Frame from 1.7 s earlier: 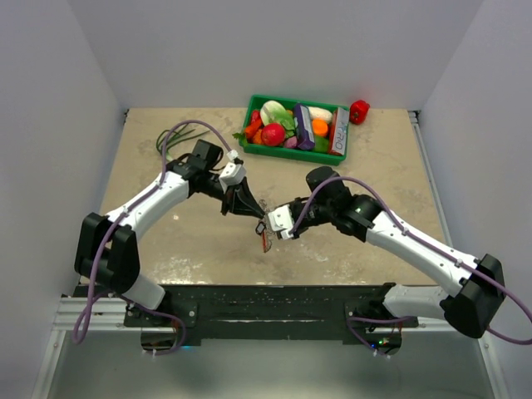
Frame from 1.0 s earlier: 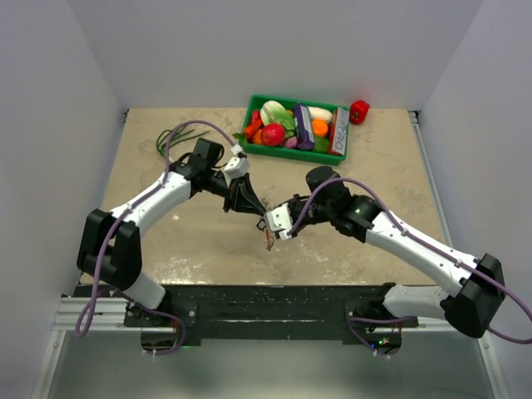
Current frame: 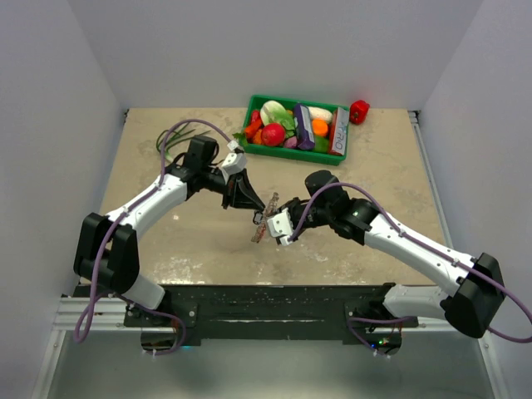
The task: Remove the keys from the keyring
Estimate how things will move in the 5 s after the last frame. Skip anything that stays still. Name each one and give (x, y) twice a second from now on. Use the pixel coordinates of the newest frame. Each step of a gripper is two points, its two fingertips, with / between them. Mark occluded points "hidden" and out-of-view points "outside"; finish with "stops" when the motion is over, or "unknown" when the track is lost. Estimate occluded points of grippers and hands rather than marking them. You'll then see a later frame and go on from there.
metal keyring holder with red grip: (265, 218) (265, 218) (265, 219) (265, 219) (264, 219) (263, 220) (263, 222) (262, 224) (260, 228) (261, 226) (260, 220)
robot's right gripper: (269, 225)/(267, 216) (270, 222)/(268, 214) (272, 215)/(271, 208) (270, 217)/(269, 209) (268, 217)/(266, 206) (269, 218)/(267, 206) (267, 217)/(266, 209) (265, 218)/(264, 212) (264, 216)/(264, 216) (263, 212)/(263, 212) (266, 206)/(266, 206)

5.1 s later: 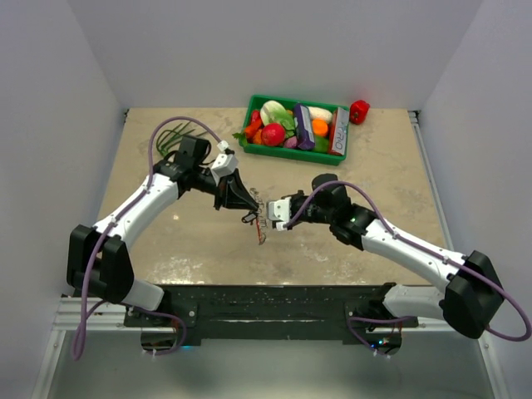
metal keyring holder with red grip: (259, 217) (259, 216) (259, 216) (259, 218) (259, 220) (258, 221) (257, 223) (254, 226) (255, 222) (256, 219) (257, 231)
black-headed key: (249, 217) (250, 215) (251, 215) (252, 217) (252, 219) (252, 219) (251, 219) (249, 217) (249, 214) (249, 211) (260, 215)
robot's right gripper: (268, 205)/(268, 205) (272, 211)/(272, 205) (266, 213)/(265, 203) (263, 210)/(262, 201) (263, 213)/(262, 207) (261, 218)/(259, 209) (259, 216)/(259, 212) (259, 214)/(259, 214) (259, 209)/(259, 209) (261, 204)/(261, 204) (267, 200)/(267, 200)

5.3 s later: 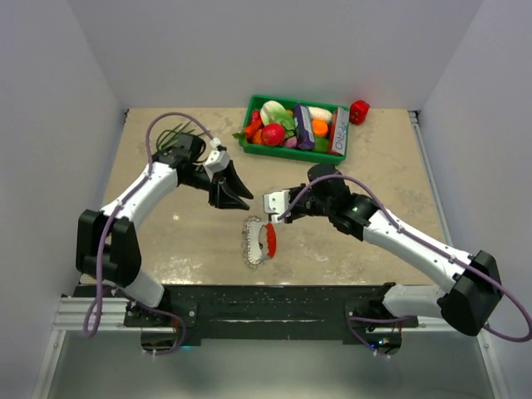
robot's left gripper: (252, 196)/(249, 206) (227, 196)/(225, 210) (216, 192)/(215, 207) stops
robot's right gripper: (274, 200)/(274, 198) (266, 242)/(259, 219) (244, 244)/(239, 231) (246, 257)/(241, 246) (245, 251)/(243, 247) (244, 248)/(244, 248) (242, 239)/(241, 236) (248, 244)/(246, 239) (251, 246)/(248, 241) (249, 243)/(249, 243) (250, 237)/(250, 237)

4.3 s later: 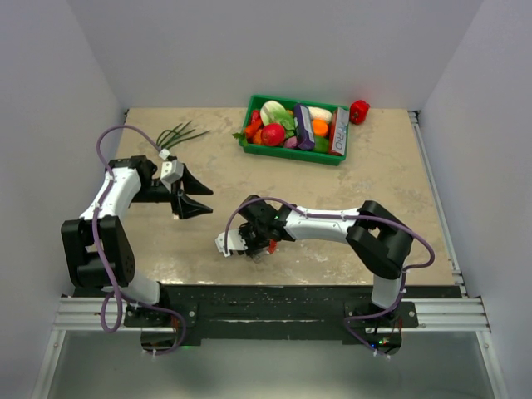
metal keyring holder with red grip: (258, 239) (258, 233) (258, 228) (255, 227) (260, 235) (265, 227) (257, 216) (260, 206) (259, 204) (257, 200) (261, 195)
robot's left gripper: (213, 192)/(213, 208) (213, 192)/(213, 208) (212, 183)/(212, 198) (212, 180)/(218, 199) (232, 166)/(241, 190) (254, 185)/(255, 207) (264, 175)/(264, 196) (265, 179)/(268, 200) (259, 172)/(267, 193) (253, 167)/(265, 189) (257, 151)/(267, 176)
robot's right gripper: (250, 245)/(248, 242) (249, 243)/(249, 243) (259, 211)/(259, 211) (261, 216)/(261, 216) (266, 222)/(266, 222) (272, 218)/(272, 218) (266, 204)/(266, 204) (268, 195)/(268, 195) (266, 193)/(266, 193) (265, 191)/(265, 191) (266, 183)/(266, 183)

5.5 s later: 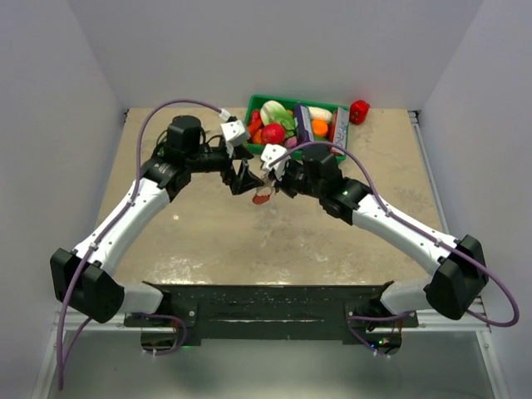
metal keyring holder with red grip: (263, 189) (265, 184) (268, 180) (271, 177) (266, 178) (264, 179) (266, 181) (270, 183) (273, 188) stops
black-headed key: (275, 188) (277, 184) (280, 180) (283, 176) (281, 182) (281, 184) (279, 184) (277, 187) (277, 191) stops
robot's left gripper: (253, 157)/(264, 182) (259, 164)/(270, 189) (262, 164)/(271, 185) (260, 165)/(271, 188) (262, 170)/(269, 184) (265, 176)/(266, 178) (266, 177)/(267, 179) (264, 178)/(265, 180) (266, 182)/(266, 184) stops
robot's right gripper: (271, 176)/(271, 176) (272, 174)/(272, 174) (274, 176)/(274, 176) (278, 168)/(278, 168) (272, 172)/(272, 172) (271, 172)/(271, 172) (279, 169)/(286, 156) (286, 179)/(287, 173) (284, 182)/(285, 175) (287, 177)/(289, 167) (283, 178)/(285, 169)

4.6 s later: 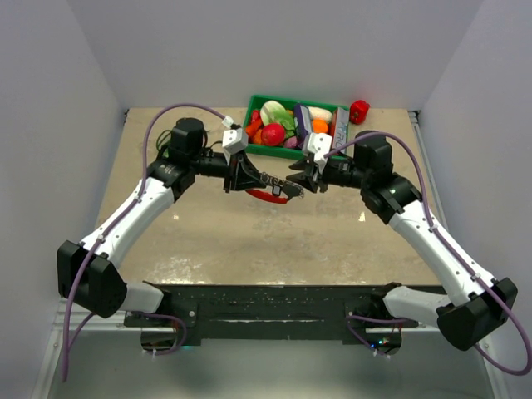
robot's right gripper: (287, 176)/(290, 167) (282, 174)/(284, 165) (282, 178)/(282, 172) (281, 186)/(281, 179) (276, 188)/(277, 181) (276, 181)/(276, 178) (277, 177)/(277, 177) (279, 177)/(279, 177) (279, 175)/(279, 175) (281, 176)/(281, 176) (277, 182)/(277, 181)

